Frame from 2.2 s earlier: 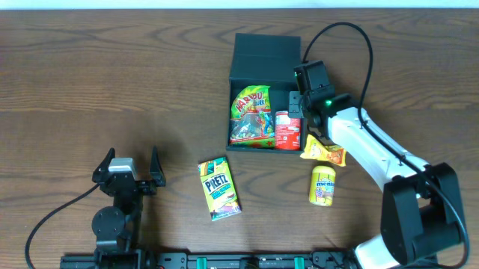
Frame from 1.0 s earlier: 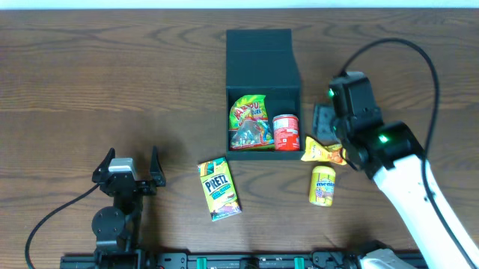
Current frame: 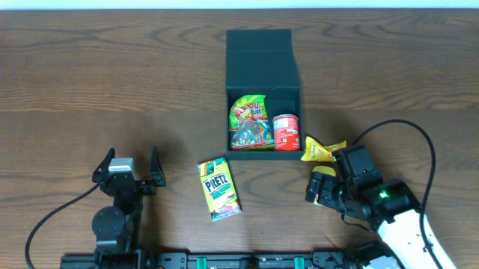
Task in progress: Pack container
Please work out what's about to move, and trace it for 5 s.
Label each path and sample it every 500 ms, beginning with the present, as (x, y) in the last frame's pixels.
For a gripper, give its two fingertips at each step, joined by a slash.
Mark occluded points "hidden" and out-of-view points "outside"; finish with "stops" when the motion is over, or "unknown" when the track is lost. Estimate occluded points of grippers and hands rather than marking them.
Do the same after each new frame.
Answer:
yellow Mentos bottle: (322, 186) (322, 186) (322, 186) (322, 186) (322, 186) (323, 187) (322, 185) (320, 175) (317, 153) (307, 119) (297, 103)
robot's right gripper: (309, 189)/(344, 202) (303, 184)/(337, 197) (302, 187)/(336, 199) (307, 187)/(337, 198) (312, 189)/(332, 197) (312, 190)/(332, 197) (312, 186)/(331, 193) (307, 182)/(326, 190) (305, 157)/(324, 164) (292, 117)/(313, 122) (284, 111)/(304, 108)

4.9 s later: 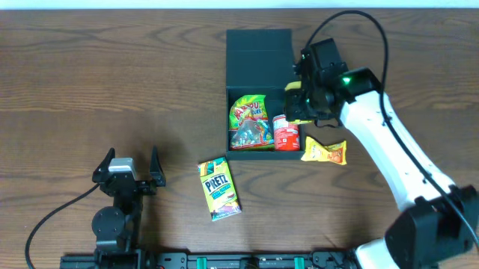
yellow Mentos bottle: (299, 103) (290, 102) (281, 102) (275, 106) (275, 106) (275, 107) (275, 107) (275, 107) (275, 107) (274, 108) (270, 104)
robot's right gripper: (285, 111)/(305, 110) (280, 110)/(297, 100) (282, 110)/(292, 92) (281, 114)/(284, 91) (281, 109)/(284, 89) (264, 90)/(289, 73) (262, 97)/(290, 104) (267, 95)/(296, 102) (269, 95)/(291, 100) (268, 97)/(287, 102) (267, 90)/(285, 96)

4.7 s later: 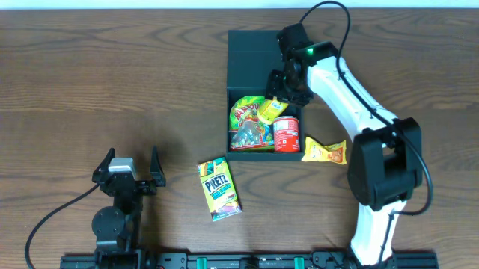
yellow Mentos bottle: (273, 108) (267, 102) (262, 105) (266, 108) (272, 106) (274, 106) (274, 107) (274, 107) (279, 106) (283, 106) (284, 106)
robot's right gripper: (269, 96)/(287, 102) (263, 88)/(281, 94) (261, 92)/(277, 102) (264, 95)/(284, 109) (279, 82)/(295, 92) (259, 101)/(259, 101) (255, 98)/(255, 98) (256, 103)/(256, 103) (268, 106)/(268, 106) (260, 103)/(260, 103) (245, 135)/(264, 127)

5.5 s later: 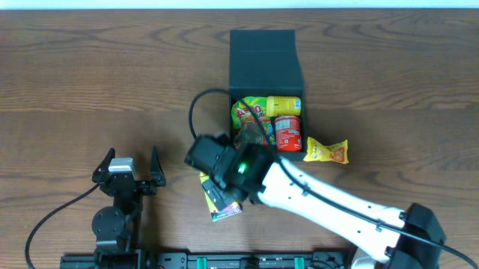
robot's right gripper: (219, 192)/(253, 168) (203, 212)/(239, 199) (215, 205)/(252, 193) (252, 179)/(291, 171) (289, 173)/(317, 144) (319, 171)/(343, 144) (316, 166)/(331, 137) (315, 159)/(327, 132) (322, 150)/(331, 132) (324, 147)/(332, 132) (320, 142)/(330, 124)

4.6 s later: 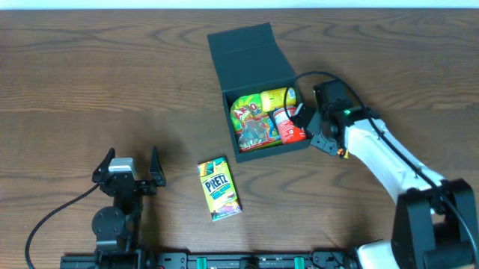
yellow-orange snack packet: (330, 144) (330, 144) (330, 144) (330, 144) (330, 144) (330, 145) (330, 144) (329, 139) (328, 137) (331, 118) (312, 117)
robot's right gripper: (324, 141)/(332, 128) (321, 144)/(331, 125) (327, 141)/(348, 119) (323, 149)/(343, 127) (320, 153)/(341, 132) (321, 152)/(339, 135) (325, 149)/(336, 138) (327, 140)/(333, 135) (329, 135)/(332, 134) (339, 116)/(340, 116) (318, 118)/(318, 118)

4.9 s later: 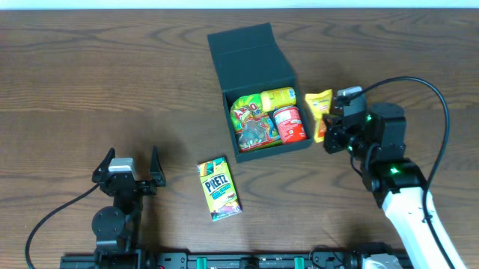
yellow-orange snack packet: (320, 115) (282, 121) (270, 120) (268, 124) stops
robot's left gripper: (115, 150)/(154, 149) (115, 150)/(154, 149) (115, 150)/(154, 149) (115, 150)/(154, 149) (115, 150)/(154, 149) (115, 150)/(154, 149) (115, 150)/(154, 149) (115, 150)/(154, 149) (115, 150)/(154, 149) (115, 150)/(154, 149) (126, 150)/(164, 152)
robot's right gripper: (324, 116)/(324, 116) (280, 117)/(280, 117) (275, 120)/(275, 120) (270, 126)/(270, 126) (266, 126)/(277, 125) (276, 113)/(279, 112) (272, 122)/(272, 122) (338, 123)/(339, 123) (333, 144)/(376, 143) stops

